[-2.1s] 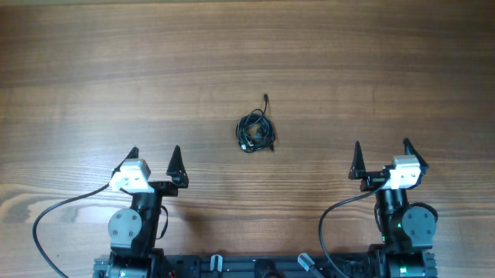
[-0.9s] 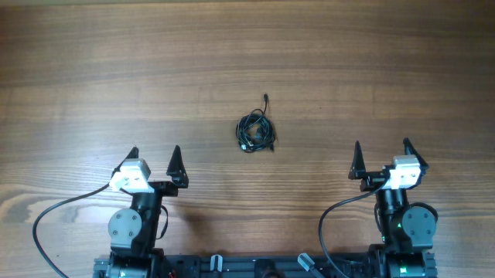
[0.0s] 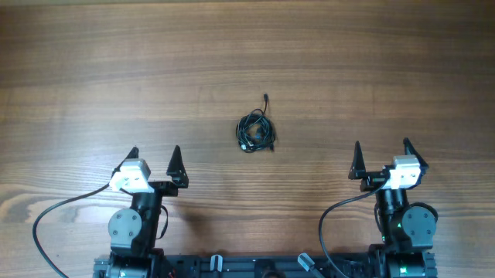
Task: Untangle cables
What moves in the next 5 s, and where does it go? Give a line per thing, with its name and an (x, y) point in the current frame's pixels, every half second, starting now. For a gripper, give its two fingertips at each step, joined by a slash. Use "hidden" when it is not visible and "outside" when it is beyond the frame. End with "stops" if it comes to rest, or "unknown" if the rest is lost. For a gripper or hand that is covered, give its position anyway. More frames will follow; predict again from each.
medium black cable: (256, 130) (256, 130) (256, 130) (256, 130) (256, 130) (256, 130) (256, 130) (259, 129) (267, 118) (290, 116) (298, 101)
thick black cable: (255, 134) (255, 134) (255, 134) (255, 134) (255, 134) (255, 134) (256, 134) (258, 132) (267, 122) (288, 117) (288, 102)
thin black cable: (257, 134) (257, 134) (257, 134) (257, 134) (257, 134) (257, 134) (257, 135) (260, 133) (268, 126) (290, 124) (301, 106)
robot's left gripper: (137, 148)/(176, 146) (136, 148)/(176, 146) (95, 132)/(149, 135) (174, 99)/(210, 103) (200, 138)/(222, 111) (226, 130)/(254, 117) (238, 134)/(253, 127) (247, 131)/(247, 131) (262, 98)/(262, 98) (282, 87)/(282, 87) (208, 99)/(213, 95)
robot's right gripper: (358, 142)/(403, 139) (358, 142)/(403, 139) (358, 142)/(403, 139) (358, 142)/(403, 139) (358, 142)/(403, 139) (358, 142)/(403, 139) (342, 151)/(373, 134) (333, 128)/(363, 128) (284, 121)/(306, 130) (292, 117)/(307, 124) (298, 75)/(299, 75)

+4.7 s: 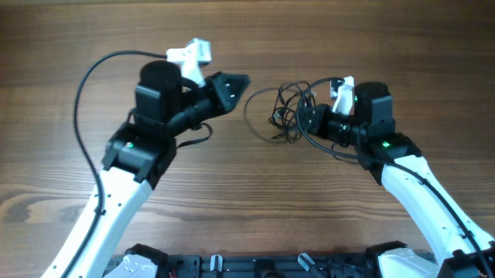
medium black cable: (289, 112) (304, 94) (284, 109) (221, 129) (237, 106) (247, 88) (238, 88) (232, 90) (234, 93) (240, 101) (234, 108)
thick black cable: (280, 113) (293, 95) (279, 111) (228, 131) (240, 110) (247, 93) (240, 94) (234, 94) (235, 96) (241, 103) (235, 112)
thin black cable: (291, 117) (308, 99) (289, 114) (224, 132) (238, 113) (247, 97) (240, 98) (233, 100) (234, 103) (241, 110) (235, 118)
robot's left gripper: (248, 79)/(248, 79) (222, 95)/(237, 83) (229, 104)/(239, 93) (193, 102)/(193, 102) (251, 55)/(251, 55) (261, 58)/(261, 58) (225, 42)/(225, 42) (238, 40)/(238, 40) (247, 47)/(247, 47) (247, 61)/(247, 61) (233, 66)/(233, 66)
robot's right gripper: (296, 113)/(297, 114) (299, 85)/(299, 85) (276, 83)/(277, 83) (308, 95)/(310, 96) (271, 101)/(287, 108) (260, 102)/(261, 102) (271, 102)/(278, 102) (261, 104)/(261, 104) (250, 109)/(263, 110) (253, 96)/(253, 96) (267, 89)/(286, 91)

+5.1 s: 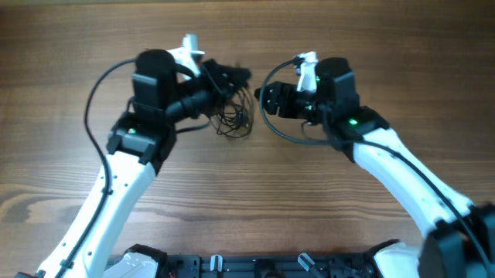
medium black cable: (232, 108) (265, 99) (241, 107) (236, 113) (230, 120) (238, 120) (251, 127) (287, 135) (306, 134) (293, 138) (292, 131)
thick black cable: (233, 113) (264, 103) (239, 112) (233, 120) (227, 127) (236, 127) (235, 131) (240, 147) (241, 153) stops
thin black cable: (233, 118) (264, 109) (244, 120) (237, 130) (230, 140) (238, 137) (249, 143) (274, 162) (285, 170) stops
robot's left gripper: (250, 73)/(250, 73) (278, 69)/(278, 69) (244, 67)/(244, 67) (254, 58)/(254, 58) (266, 55)/(266, 55) (256, 47)/(256, 47) (213, 77)/(213, 77) (177, 111)/(191, 80) (209, 84)/(237, 70) (212, 91)/(242, 83) (218, 114)/(249, 108)
robot's right gripper: (255, 92)/(274, 94) (266, 103)/(277, 106) (291, 77)/(291, 77) (283, 92)/(295, 95) (232, 105)/(255, 110) (243, 100)/(243, 100) (287, 75)/(287, 75) (356, 30)/(357, 30) (368, 24)/(368, 24) (336, 37)/(336, 37) (303, 31)/(303, 31)

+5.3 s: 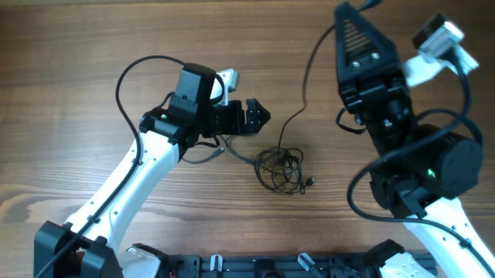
medium black cable: (296, 124) (299, 125) (302, 126) (302, 126) (299, 129) (284, 94) (273, 83) (263, 81) (265, 85) (251, 76) (234, 72)
thick black cable: (241, 153) (241, 153) (241, 153) (241, 153) (241, 153) (237, 136) (235, 133) (234, 134) (236, 139) (243, 135) (247, 137)
thin black cable: (285, 171) (285, 171) (286, 172) (286, 172) (286, 172) (278, 132) (271, 119) (264, 116) (267, 128) (293, 120) (298, 118)
robot's left gripper: (238, 119)/(269, 116) (249, 106)/(269, 110) (266, 110)/(291, 130) (270, 121)/(293, 138) (282, 127)/(282, 127) (297, 63)/(297, 63) (280, 30)/(280, 30) (273, 16)/(273, 16) (273, 15)/(273, 16) outside outside
robot's right gripper: (343, 7)/(343, 6) (344, 32)/(344, 32) (351, 10)/(351, 10) (346, 14)/(346, 14) (346, 16)/(346, 16) (350, 57)/(375, 85) (283, 101)/(320, 99) (259, 125)/(286, 115) (269, 135)/(292, 121) (317, 126)/(317, 126) (313, 122)/(313, 122)

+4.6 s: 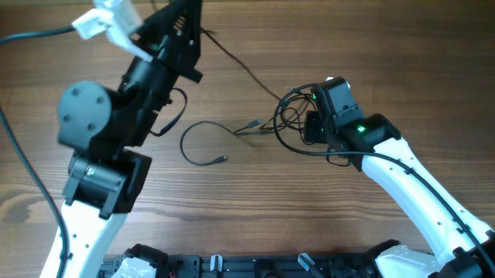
medium black cable: (247, 73) (230, 71) (212, 77) (195, 82) (191, 79) (208, 81) (188, 68) (151, 58) (128, 82) (128, 110) (160, 91)
thick black cable: (244, 134) (247, 138) (250, 142) (251, 145) (251, 147) (251, 147) (254, 145) (256, 144) (256, 144) (267, 140) (267, 140)
thin black cable: (299, 119) (298, 117) (304, 126) (309, 133) (305, 135) (304, 134) (308, 135) (313, 135) (311, 131) (321, 132) (319, 133)
robot's left gripper: outside outside outside (47, 39)/(47, 39) outside outside outside outside outside outside (39, 23)/(39, 23)
robot's right gripper: (318, 123)/(319, 123) (317, 124)/(317, 124) (340, 128)/(340, 128) (348, 130)/(348, 131) (343, 125)/(350, 130) (294, 125)/(330, 137) (332, 154)/(333, 154) (331, 146)/(331, 146) (333, 148)/(333, 148) (349, 152)/(349, 152) (311, 107)/(347, 121)

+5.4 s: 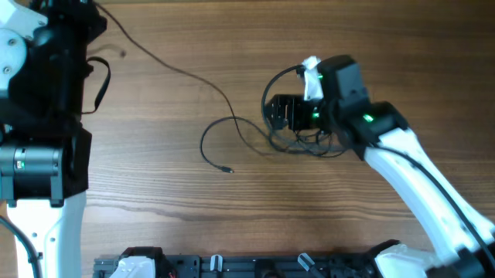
medium black cable: (186, 76) (175, 96) (172, 98) (170, 88) (155, 86) (176, 90) (189, 77) (186, 39) (171, 31) (154, 31) (143, 31)
robot's left gripper: outside outside outside (90, 8)/(90, 8) (83, 50)/(107, 21) (149, 90)/(179, 67) (156, 86)/(173, 61) (154, 8)/(154, 8) outside outside outside
robot's right gripper: (266, 110)/(300, 109) (268, 146)/(300, 164) (278, 142)/(278, 142) (273, 9)/(273, 9) (194, 58)/(221, 64) (253, 63)/(286, 72) (257, 67)/(291, 77) (257, 70)/(292, 80) (260, 70)/(294, 80) (260, 70)/(295, 81) (263, 78)/(298, 89)

